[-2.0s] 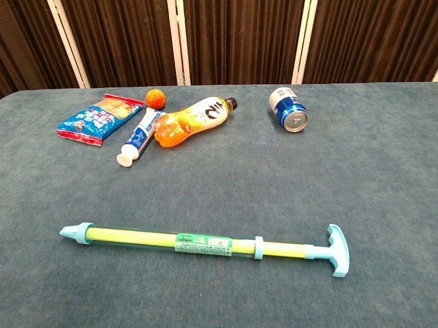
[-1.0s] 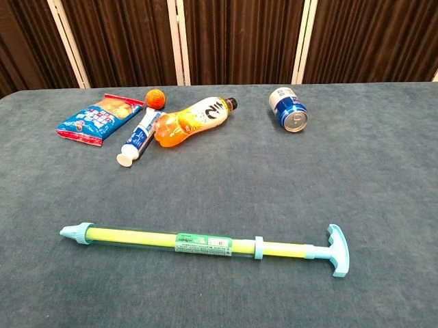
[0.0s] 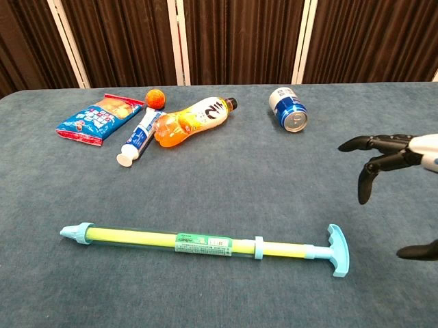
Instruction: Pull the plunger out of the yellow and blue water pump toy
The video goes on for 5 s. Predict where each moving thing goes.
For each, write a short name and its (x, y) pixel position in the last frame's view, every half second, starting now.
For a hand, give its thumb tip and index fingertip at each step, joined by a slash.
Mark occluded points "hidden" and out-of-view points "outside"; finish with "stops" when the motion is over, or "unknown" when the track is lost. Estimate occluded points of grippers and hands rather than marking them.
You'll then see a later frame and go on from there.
yellow and blue water pump toy: (207, 245) (207, 245) (207, 245) (207, 245) (207, 247) (209, 245) (212, 236) (210, 214) (218, 185) (227, 167) (231, 163)
left robot hand: outside outside outside outside outside outside outside outside (37, 187)/(43, 150) (74, 193)/(75, 162) (105, 195)/(104, 170)
right robot hand: (398, 254)/(363, 203) (348, 262)/(324, 219) (324, 263)/(309, 228) (317, 264)/(307, 236) (320, 272)/(313, 247) (317, 258)/(314, 245) (320, 243)/(318, 231) (315, 205)/(312, 192) (315, 170)/(313, 157) (319, 149)/(318, 136) (321, 145)/(321, 133)

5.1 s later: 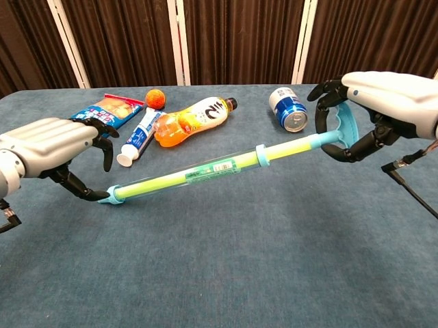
yellow and blue water pump toy: (231, 164) (231, 164) (232, 165) (235, 160) (236, 146) (238, 130) (244, 114) (257, 105) (261, 100) (282, 134) (299, 170)
left robot hand: (108, 195)/(107, 170) (119, 204)/(116, 180) (123, 206)/(118, 187) (121, 200)/(116, 182) (106, 185)/(100, 168) (82, 169)/(76, 152) (58, 155)/(53, 138) (59, 159)/(53, 141) (55, 161)/(49, 144) (49, 181)/(67, 126) (31, 194)/(62, 110)
right robot hand: (322, 146)/(322, 133) (322, 146)/(322, 133) (323, 147)/(323, 133) (332, 142)/(332, 129) (353, 127)/(354, 114) (389, 110)/(390, 97) (426, 94)/(428, 81) outside outside outside outside

